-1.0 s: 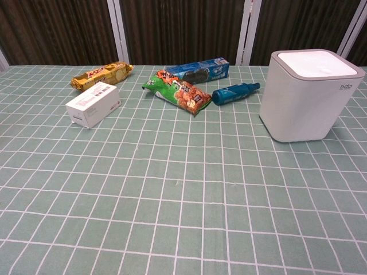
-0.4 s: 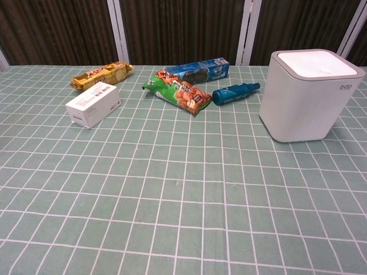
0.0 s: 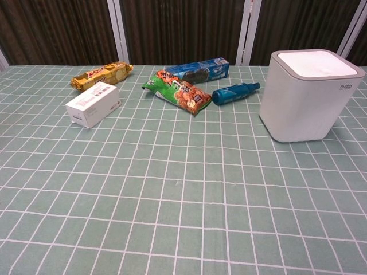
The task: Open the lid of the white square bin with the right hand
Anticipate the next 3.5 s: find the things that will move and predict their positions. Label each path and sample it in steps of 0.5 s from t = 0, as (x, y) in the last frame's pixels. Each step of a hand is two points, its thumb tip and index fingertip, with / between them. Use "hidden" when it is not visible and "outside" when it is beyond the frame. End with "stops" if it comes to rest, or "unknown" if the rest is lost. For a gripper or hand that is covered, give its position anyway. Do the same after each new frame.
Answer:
white square bin lid: (317, 64) (317, 64) (317, 64) (317, 64) (318, 61) (318, 44) (309, 37) (309, 37)
black right robot hand: outside outside (353, 94)/(321, 63) (350, 101)/(318, 67) (354, 98)/(323, 61) (366, 64)/(345, 30) outside outside

